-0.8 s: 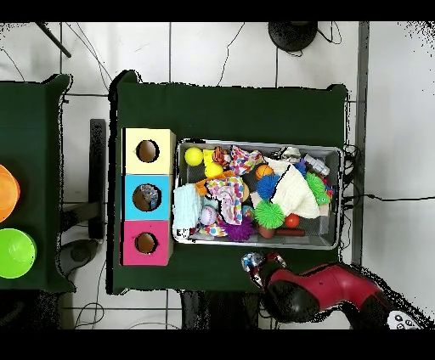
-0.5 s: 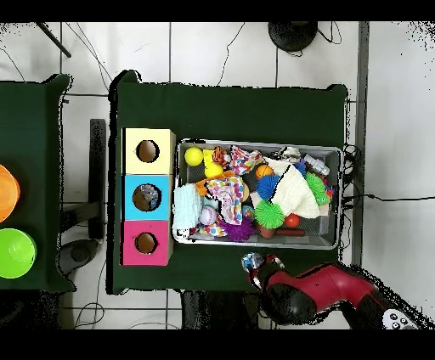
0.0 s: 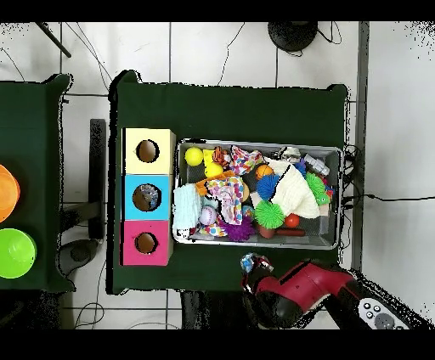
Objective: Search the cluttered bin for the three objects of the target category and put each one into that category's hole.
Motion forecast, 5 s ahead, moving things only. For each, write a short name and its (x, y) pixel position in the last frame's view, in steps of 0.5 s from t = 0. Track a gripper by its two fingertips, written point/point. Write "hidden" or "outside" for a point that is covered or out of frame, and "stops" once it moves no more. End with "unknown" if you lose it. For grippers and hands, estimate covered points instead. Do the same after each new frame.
gripper: (245, 267)/(252, 257) (240, 268)/(246, 258) (241, 269)/(246, 258) (241, 268)/(246, 258) (243, 268)/(249, 258) (244, 269)/(248, 258) (242, 269)/(243, 257) (241, 266)/(242, 254) (241, 262)/(243, 250) (259, 261)/(263, 249) (267, 262)/(276, 252)

